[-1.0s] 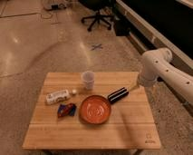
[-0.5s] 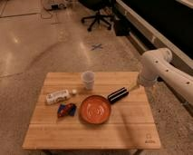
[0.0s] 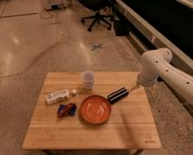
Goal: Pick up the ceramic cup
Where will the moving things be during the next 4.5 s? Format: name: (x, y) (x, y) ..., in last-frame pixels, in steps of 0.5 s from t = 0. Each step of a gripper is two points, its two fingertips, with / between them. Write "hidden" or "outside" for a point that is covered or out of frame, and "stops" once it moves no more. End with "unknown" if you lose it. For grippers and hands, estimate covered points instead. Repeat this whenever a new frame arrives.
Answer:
robot's right gripper: (149, 94)/(128, 92) (149, 94)/(128, 92) (149, 94)/(128, 92) (145, 91)/(124, 90) (131, 86)/(112, 86) (121, 81)/(102, 80) (114, 78)/(96, 77) (109, 78)/(91, 79) (104, 80)/(86, 81) (101, 82)/(88, 82)

